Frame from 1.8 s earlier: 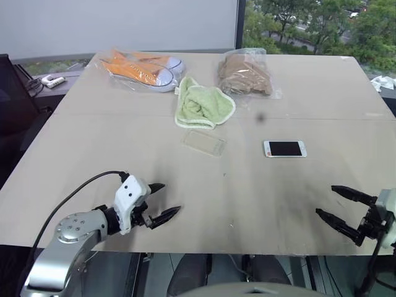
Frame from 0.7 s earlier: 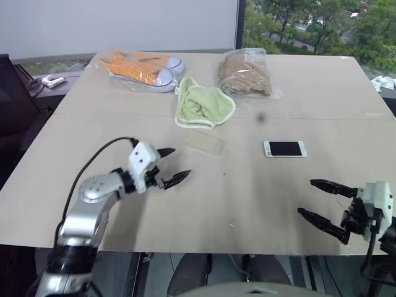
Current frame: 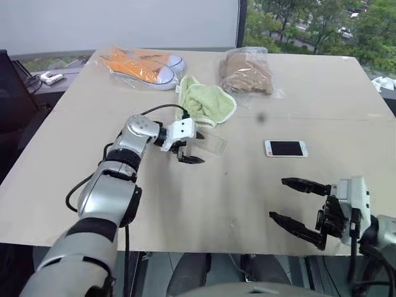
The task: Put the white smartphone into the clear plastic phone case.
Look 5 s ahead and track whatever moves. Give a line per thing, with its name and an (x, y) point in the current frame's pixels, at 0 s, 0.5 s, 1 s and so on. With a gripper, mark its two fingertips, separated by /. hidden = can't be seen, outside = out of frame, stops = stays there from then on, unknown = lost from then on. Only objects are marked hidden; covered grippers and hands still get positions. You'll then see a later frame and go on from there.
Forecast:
clear plastic phone case: (204, 143) (204, 144) (215, 148) (241, 186) (238, 192) (235, 192) stops
white smartphone: (285, 148) (285, 148) (285, 148) (285, 148) (285, 148) (283, 145) (279, 142) (271, 144) (265, 145) stops
left gripper: (205, 161)/(205, 138) (208, 153)/(207, 150) (217, 158)/(217, 155) (250, 200)/(249, 197) (252, 218)/(249, 186) (205, 185)/(197, 154) (187, 176)/(176, 145) (187, 181)/(176, 149) (186, 181)/(175, 150) stops
right gripper: (269, 213)/(282, 180) (274, 205)/(290, 176) (281, 191)/(300, 165) (303, 212)/(320, 184) (306, 217)/(319, 186) (293, 170)/(302, 146) (285, 150)/(292, 130) (283, 155)/(287, 137) (282, 160)/(283, 140) (274, 154)/(275, 134) (267, 153)/(269, 133)

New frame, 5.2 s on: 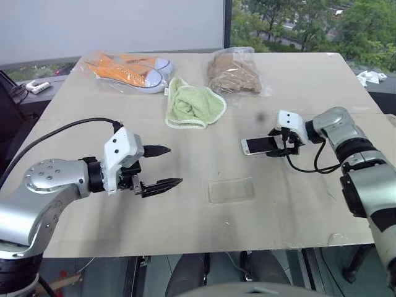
white smartphone: (262, 145) (265, 145) (262, 152) (259, 177) (255, 188) (252, 190) (251, 189) (250, 190) (247, 190) stops
left gripper: (183, 179)/(171, 150) (184, 178)/(172, 149) (188, 178)/(176, 149) (198, 180)/(187, 152) (220, 181)/(212, 154) (238, 182)/(233, 161) (241, 176)/(240, 173) (244, 187)/(243, 184) (241, 194)/(241, 191) (239, 197)/(238, 194) (238, 199)/(237, 197)
right gripper: (266, 154)/(268, 134) (270, 154)/(272, 136) (270, 161)/(268, 142) (269, 189)/(265, 164) (264, 199)/(262, 175) (261, 202)/(259, 177) (259, 202)/(258, 176) (259, 202)/(257, 177) (256, 202)/(255, 178) (252, 202)/(252, 177) (250, 204)/(249, 172)

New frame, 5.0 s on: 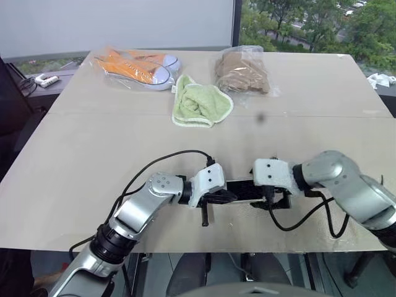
clear plastic phone case: (233, 192) (233, 192) (239, 192) (242, 192) (247, 192) stops
left gripper: (238, 199)/(237, 197) (231, 182)/(231, 179) (197, 200)/(197, 198) (217, 193)/(217, 192) (223, 192)/(223, 191) (223, 192)/(222, 191) (229, 174)/(228, 171) (236, 197)/(236, 194) (237, 197)/(236, 194) (236, 197)/(235, 195) (233, 199)/(232, 197)
right gripper: (250, 204)/(249, 172) (277, 184)/(278, 180) (273, 187)/(275, 184) (274, 188)/(275, 185) (273, 188)/(273, 185) (271, 189)/(272, 186) (271, 188)/(272, 185) (258, 194)/(259, 191) (260, 192)/(261, 189) stops

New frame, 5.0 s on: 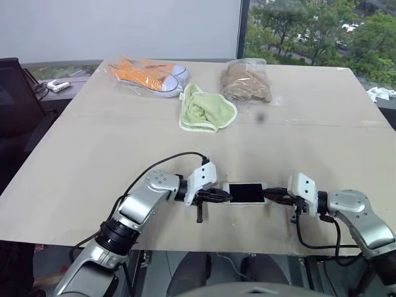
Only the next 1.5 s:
left gripper: (233, 199)/(232, 197) (231, 198)/(230, 196) (230, 198)/(230, 196) (233, 184)/(228, 172)
right gripper: (262, 193)/(262, 191) (260, 189)/(260, 186) (258, 185)/(259, 183) (255, 202)/(262, 182)

